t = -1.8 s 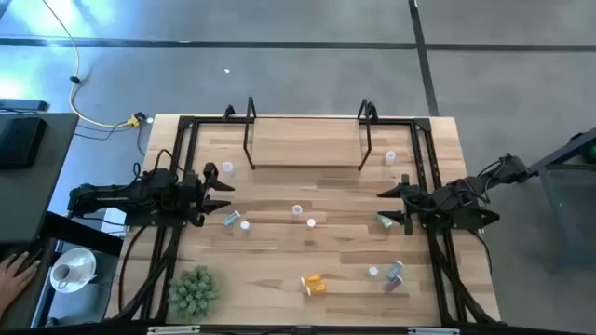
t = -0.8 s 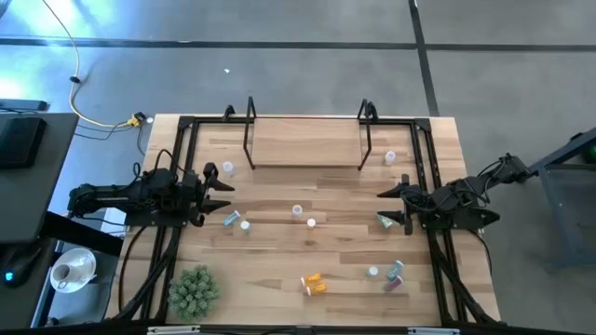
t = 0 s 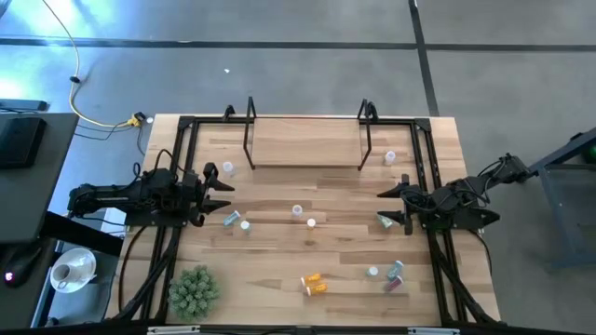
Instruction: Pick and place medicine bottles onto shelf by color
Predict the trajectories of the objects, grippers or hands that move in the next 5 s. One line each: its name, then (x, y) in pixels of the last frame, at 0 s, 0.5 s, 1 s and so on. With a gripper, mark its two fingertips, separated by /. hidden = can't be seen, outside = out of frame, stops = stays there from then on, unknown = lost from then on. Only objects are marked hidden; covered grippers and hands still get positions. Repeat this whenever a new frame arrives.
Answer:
robot's left gripper: (235, 191)/(232, 203) (235, 191)/(232, 203) (235, 191)/(232, 203) (235, 191)/(232, 203) (235, 189)/(232, 201) (235, 189)/(232, 201) (223, 174)/(219, 186) (232, 173)/(229, 185) (248, 187)/(246, 197) (240, 182)/(240, 195) (245, 211)/(245, 224)

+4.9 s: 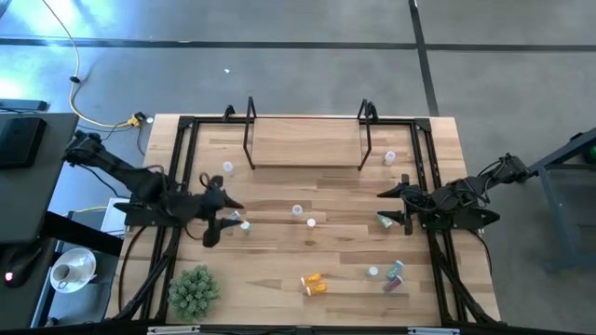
robot's left gripper: (244, 209)/(244, 222) (247, 217)/(251, 228) (246, 218)/(252, 228) (243, 216)/(251, 225) (243, 219)/(251, 227) (243, 221)/(249, 229) (244, 223)/(248, 228) (258, 210)/(262, 215) (274, 161)/(278, 166) (273, 120)/(278, 123) (293, 110)/(298, 113)

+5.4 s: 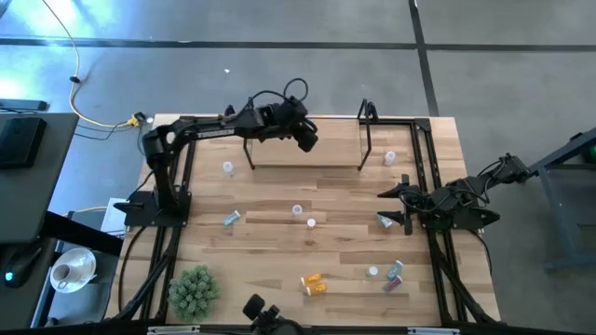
robot's left gripper: (300, 125)/(304, 129) (294, 130)/(298, 133) (290, 128)/(295, 131) (291, 129)/(295, 132) (289, 127)/(296, 132) (290, 122)/(298, 128) (295, 117)/(303, 124) (308, 135)/(313, 145) (306, 166)/(309, 176) (293, 182)/(295, 194) (283, 201)/(283, 212)

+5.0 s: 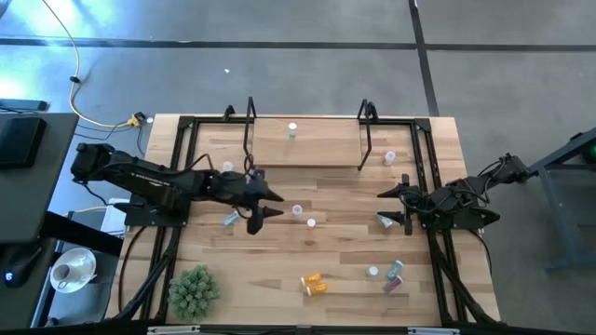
robot's left gripper: (283, 201)/(283, 212) (283, 208)/(280, 220) (272, 204)/(269, 216) stops
robot's right gripper: (377, 213)/(377, 197) (377, 213)/(377, 197) (378, 207)/(376, 194) (384, 193)/(381, 180) (366, 197)/(368, 181) (344, 212)/(347, 195) (322, 223)/(325, 206) (310, 224)/(312, 208) (306, 227)/(307, 211) (308, 230)/(310, 215) (309, 230)/(311, 215)

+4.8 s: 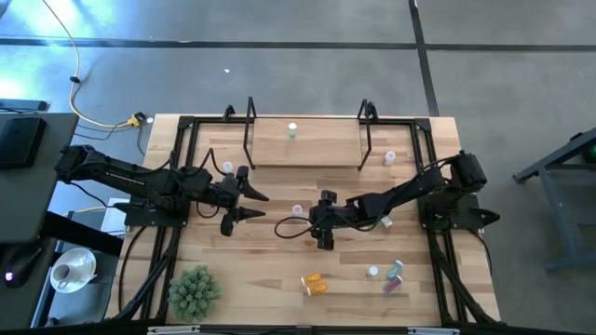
orange bottle with white cap: (311, 224) (311, 224) (311, 224) (311, 224) (311, 210) (315, 157) (319, 114) hidden hidden hidden hidden
robot's right gripper: (309, 230)/(311, 215) (309, 228)/(311, 217) (310, 227)/(311, 219) (310, 227)/(311, 221) (309, 216)/(309, 209) (311, 154)/(315, 147) (330, 105)/(335, 101) (323, 115)/(328, 111) (319, 130)/(323, 126) stops

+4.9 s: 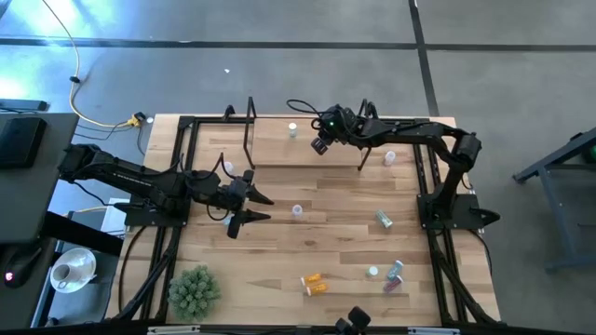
robot's left gripper: (274, 205)/(271, 217) (274, 204)/(271, 217) (274, 204)/(271, 217) (274, 204)/(271, 217) (274, 204)/(271, 217) (274, 204)/(271, 217) (274, 204)/(271, 217) (274, 203)/(272, 215) (277, 204)/(276, 216) (291, 194)/(291, 206) (295, 198)/(294, 212)
robot's right gripper: (319, 132)/(324, 127) (321, 133)/(325, 129) (320, 133)/(325, 128) (319, 129)/(325, 122) (324, 132)/(330, 124) (332, 155)/(337, 146) (345, 176)/(349, 166) (348, 195)/(352, 186) (342, 190)/(346, 180) stops

